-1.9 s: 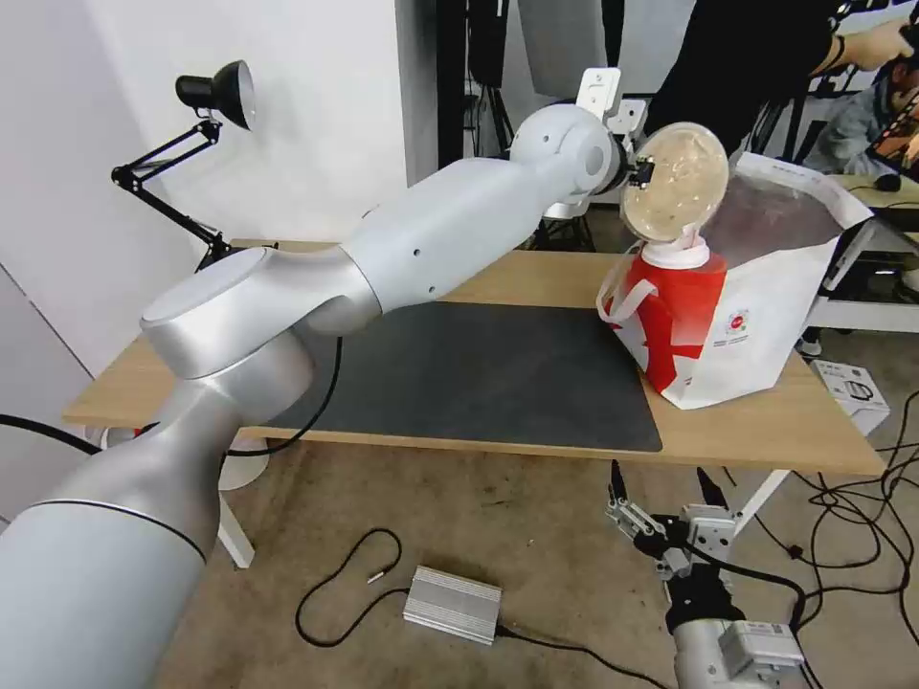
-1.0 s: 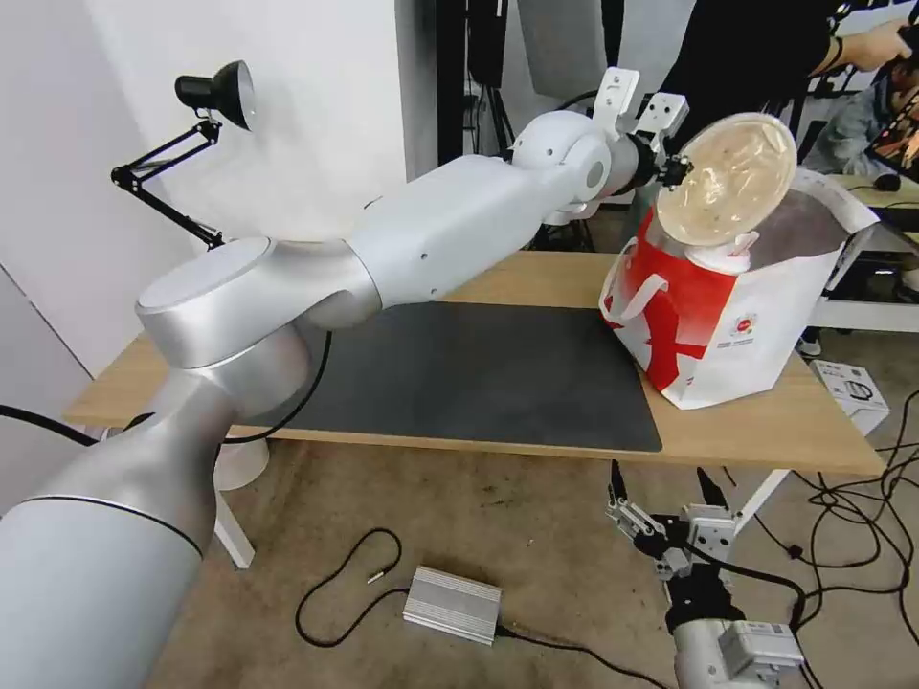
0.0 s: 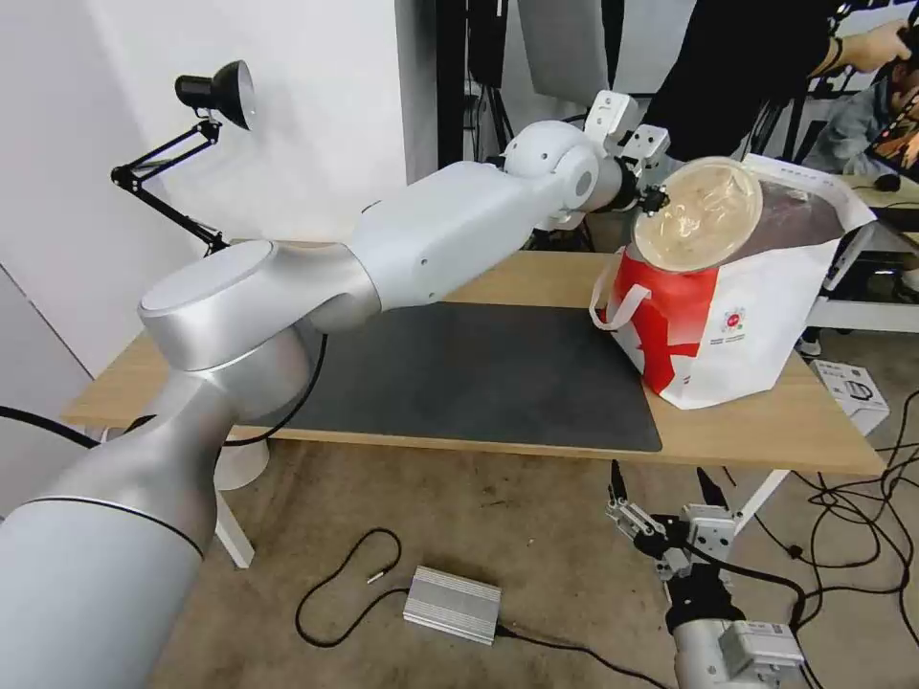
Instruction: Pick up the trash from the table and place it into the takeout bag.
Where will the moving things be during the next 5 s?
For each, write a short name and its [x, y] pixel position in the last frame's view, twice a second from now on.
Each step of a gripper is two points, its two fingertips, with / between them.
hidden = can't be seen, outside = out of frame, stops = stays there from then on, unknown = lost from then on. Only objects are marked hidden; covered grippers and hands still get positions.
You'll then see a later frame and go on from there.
round plastic food container: [696, 215] [681, 222] [665, 228] [659, 222] [657, 206] [656, 190] [655, 180] [656, 169] [685, 152] [700, 158] [701, 180]
robot's left gripper: [665, 202]/[665, 202] [641, 209]/[641, 209] [631, 214]/[631, 214] [631, 216]/[631, 216] [627, 186]/[627, 186] [628, 172]/[629, 172] [619, 170]/[619, 170] [620, 158]/[620, 158] [652, 135]/[652, 135] [666, 146]/[666, 146] [665, 171]/[666, 171]

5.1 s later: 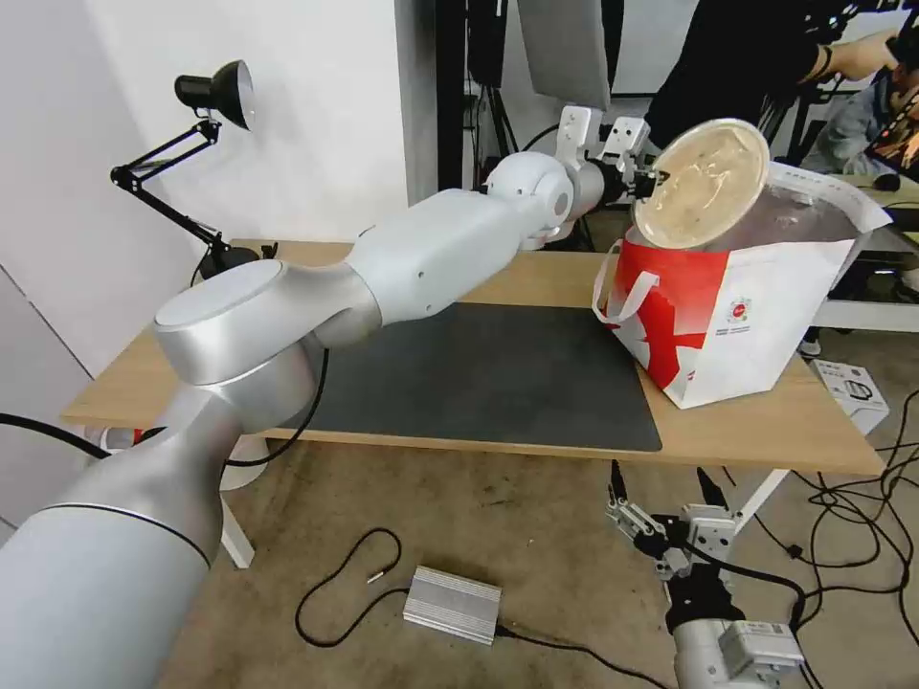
round plastic food container: [701, 185] [702, 205] [702, 217] hidden hidden hidden hidden hidden hidden hidden hidden
robot's left gripper: [666, 176]/[666, 176] [670, 196]/[671, 196] [667, 199]/[677, 202] [652, 187]/[692, 199] [649, 171]/[709, 188] [631, 135]/[693, 152] [585, 139]/[644, 154] [536, 163]/[592, 176] [506, 181]/[561, 190] [468, 197]/[523, 205] [426, 220]/[483, 231]

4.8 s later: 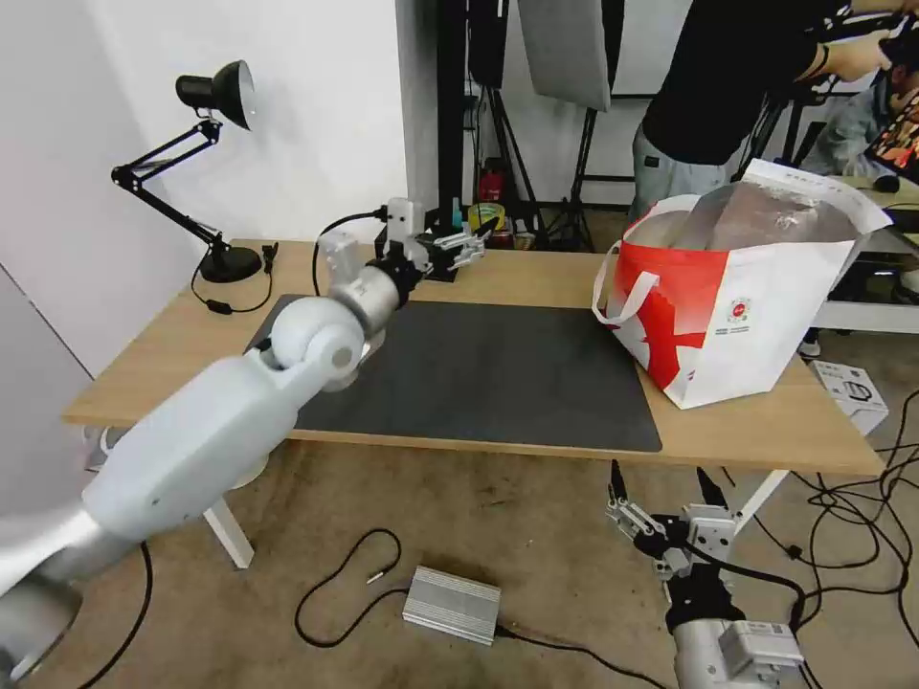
robot's left gripper: [439, 211]/[495, 221] [407, 234]/[465, 246] [347, 275]/[412, 290] [305, 334]/[376, 344] [281, 391]/[356, 396] [278, 420]/[354, 423] [277, 429]/[352, 431] stops

